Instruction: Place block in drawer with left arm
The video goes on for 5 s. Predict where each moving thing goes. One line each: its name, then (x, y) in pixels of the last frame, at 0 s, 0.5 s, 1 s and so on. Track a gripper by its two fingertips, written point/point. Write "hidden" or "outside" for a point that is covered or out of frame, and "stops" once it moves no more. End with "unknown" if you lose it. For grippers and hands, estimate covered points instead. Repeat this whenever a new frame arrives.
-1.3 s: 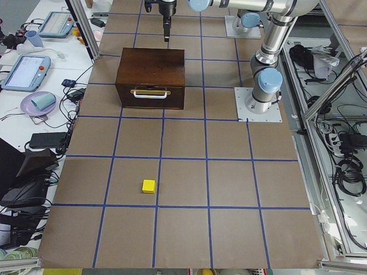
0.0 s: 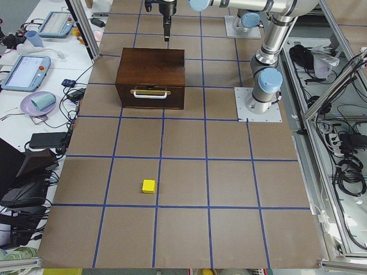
robot's left gripper: (167, 42)/(167, 30) (167, 41)/(167, 30) (167, 42)/(167, 30) (165, 49)/(164, 37) (159, 72)/(160, 58) (152, 90)/(155, 75) (149, 100)/(153, 84) (148, 103)/(151, 87) (148, 108)/(151, 92) stops

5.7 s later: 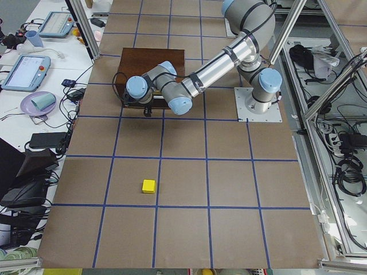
wooden drawer with white handle: (150, 91) (150, 91) (150, 92) (150, 93) (150, 95) (150, 98) (150, 100) (150, 102) stops
robot's left gripper: (150, 112)/(151, 96) (150, 113)/(151, 97) (149, 115)/(150, 100) (149, 119)/(150, 104) (150, 122)/(150, 107) (150, 127)/(151, 112) (151, 131)/(152, 116) (152, 133)/(153, 118) (152, 135)/(154, 120) (152, 134)/(154, 119) (151, 133)/(152, 117)

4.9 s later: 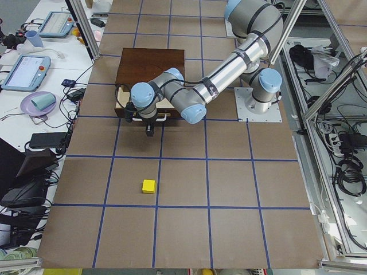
yellow block: (149, 186) (149, 186) (149, 186) (149, 186) (149, 186) (149, 186) (150, 187) (150, 184) (152, 178) (153, 172) (156, 157)
robot's left gripper: (151, 132)/(153, 116) (147, 142)/(149, 125) (143, 162)/(145, 144) (142, 181)/(145, 163) (143, 190)/(146, 171) (143, 193)/(147, 175) (144, 193)/(149, 176) (145, 192)/(149, 180) (146, 191)/(149, 181) (147, 182)/(150, 172) (151, 161)/(154, 150)

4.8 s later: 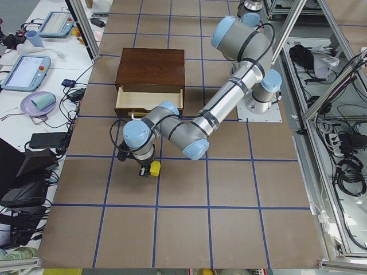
yellow block: (154, 168) (157, 139) (158, 116) (156, 99) (154, 99) (153, 101) (153, 102) stops
robot's left gripper: (149, 171)/(152, 160) (154, 144)/(156, 134) (154, 117)/(155, 108) (153, 103)/(153, 94) (151, 103)/(151, 94) (151, 106)/(151, 98) (151, 108)/(151, 100) (150, 109)/(151, 99) (149, 105)/(149, 91) (153, 93)/(153, 79) (159, 76)/(160, 62)

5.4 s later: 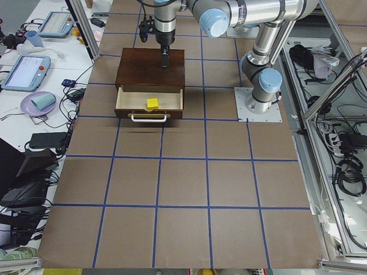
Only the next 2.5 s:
robot's left gripper: (165, 69)/(165, 55) (167, 63)/(167, 48) (168, 52)/(167, 39) (169, 49)/(167, 37) stops

